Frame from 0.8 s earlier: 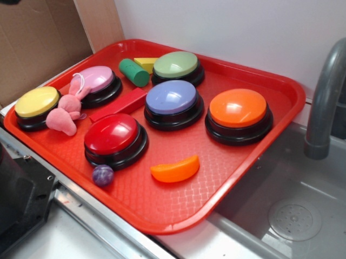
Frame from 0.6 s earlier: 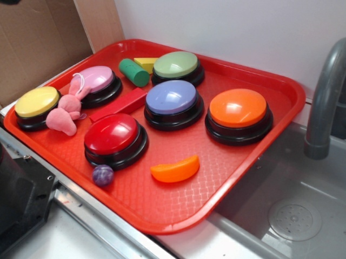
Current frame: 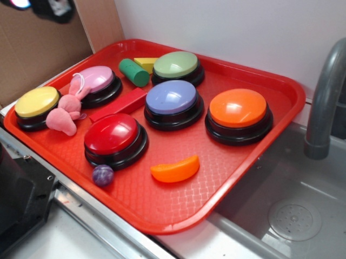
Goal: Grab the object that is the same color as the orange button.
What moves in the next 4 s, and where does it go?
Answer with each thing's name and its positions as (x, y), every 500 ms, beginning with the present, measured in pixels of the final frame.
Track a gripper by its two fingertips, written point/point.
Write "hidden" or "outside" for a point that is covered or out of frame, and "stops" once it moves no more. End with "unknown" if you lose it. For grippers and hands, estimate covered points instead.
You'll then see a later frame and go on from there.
orange toy fruit slice: (176, 170) (176, 170) (176, 170) (176, 170) (176, 171) (177, 172) (176, 154) (170, 124) (151, 89)
robot's right gripper: (34, 11)/(65, 21) (112, 60)/(145, 81) (159, 120)/(186, 148) (185, 148)/(208, 180) (189, 161)/(209, 190) (193, 170)/(205, 187) (192, 166)/(204, 183) (189, 120)/(205, 132) (150, 60)/(165, 64)

